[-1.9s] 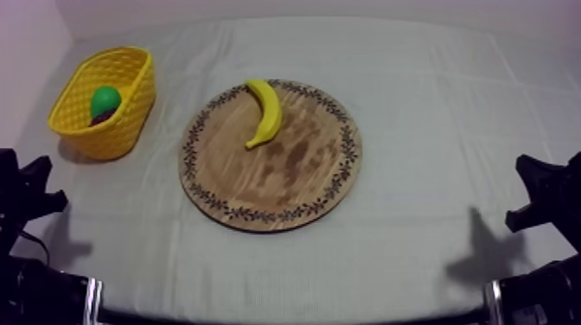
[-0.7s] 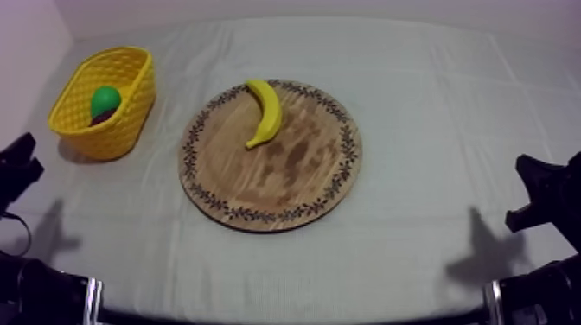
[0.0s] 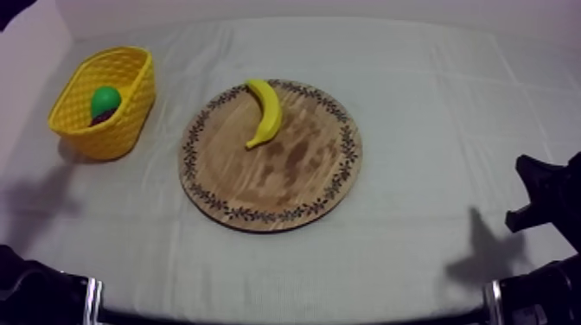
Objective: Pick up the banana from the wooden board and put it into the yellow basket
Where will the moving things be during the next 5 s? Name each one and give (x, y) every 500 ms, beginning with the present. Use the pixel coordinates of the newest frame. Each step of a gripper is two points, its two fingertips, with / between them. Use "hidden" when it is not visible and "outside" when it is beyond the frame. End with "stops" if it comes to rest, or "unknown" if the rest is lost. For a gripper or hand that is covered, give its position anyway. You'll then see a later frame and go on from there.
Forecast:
yellow banana: (270, 113) (270, 113) (270, 113) (270, 113) (270, 113) (270, 113) (270, 113) (270, 113) (270, 113) (271, 113) (257, 99)
robot's left gripper: (32, 5)/(32, 5) outside (191, 6)/(191, 6) (222, 41)/(222, 41) (211, 36)/(254, 35) (204, 39)/(264, 41) (212, 80)/(268, 88) (228, 101)/(280, 106) (242, 108)/(291, 112) (251, 106)/(284, 109) (254, 101)/(273, 102)

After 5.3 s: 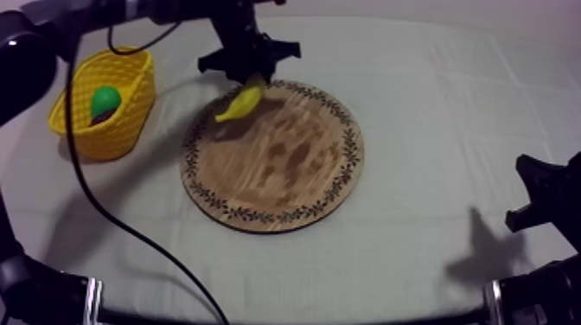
yellow banana: (250, 91) (167, 61) (82, 46) (57, 34) (68, 57) (83, 74) (85, 79) (97, 92) (105, 98) stops
robot's left gripper: (242, 82)/(262, 84) (166, 47)/(187, 49) (72, 29)/(92, 29) (51, 13)/(70, 10) (67, 46)/(85, 45) (84, 62)/(101, 61) (83, 70)/(100, 69) (68, 73)/(109, 69) (63, 54)/(95, 48) (38, 48)/(46, 47) (27, 102)/(29, 102)

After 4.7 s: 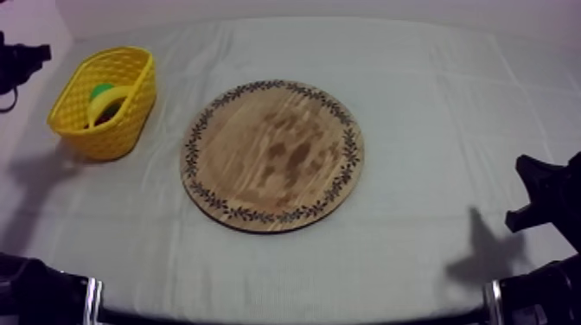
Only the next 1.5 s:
robot's left gripper: (29, 69)/(34, 69) (22, 122)/(23, 122) (28, 159)/(28, 159) (35, 165)/(36, 165)

